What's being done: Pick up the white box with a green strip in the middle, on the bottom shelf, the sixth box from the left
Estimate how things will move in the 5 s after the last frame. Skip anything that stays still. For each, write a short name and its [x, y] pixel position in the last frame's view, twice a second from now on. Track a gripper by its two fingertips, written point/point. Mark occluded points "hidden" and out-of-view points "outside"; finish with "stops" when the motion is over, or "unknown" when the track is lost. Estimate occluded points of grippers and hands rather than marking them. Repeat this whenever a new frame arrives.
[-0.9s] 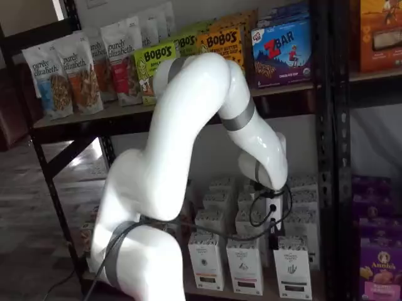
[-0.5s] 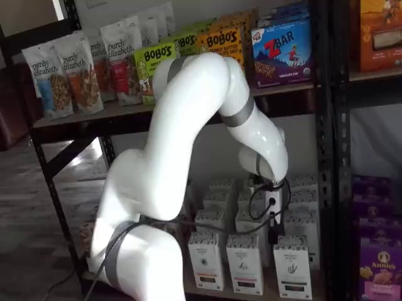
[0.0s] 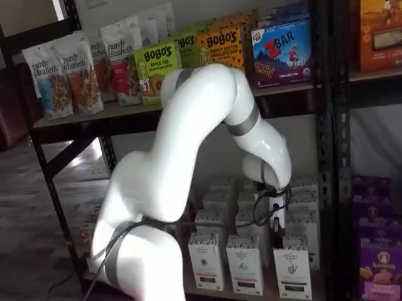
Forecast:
white box with green strip: [293, 268] [293, 268] [293, 268] [293, 268] [293, 268] [293, 268] [292, 269] [285, 269] [273, 266] [263, 260] [254, 254]
gripper: [278, 241]/[279, 221] [282, 246]/[283, 225] [285, 250]/[286, 230] [286, 255]/[287, 235] [287, 259]/[287, 239] [287, 257]/[288, 241] [287, 255]/[287, 242] [281, 257]/[281, 244] [267, 252]/[268, 238] [255, 249]/[256, 234] [248, 242]/[250, 226]

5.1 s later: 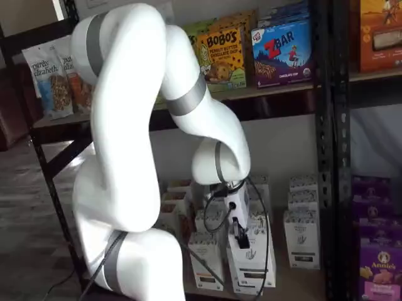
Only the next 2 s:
white box with green strip: [252, 253] hidden hidden [160, 241] [188, 249]
gripper: [245, 240]/[247, 224] [161, 236]/[167, 224] [124, 251]/[132, 238] [148, 237]/[154, 224] [177, 235]/[182, 221]

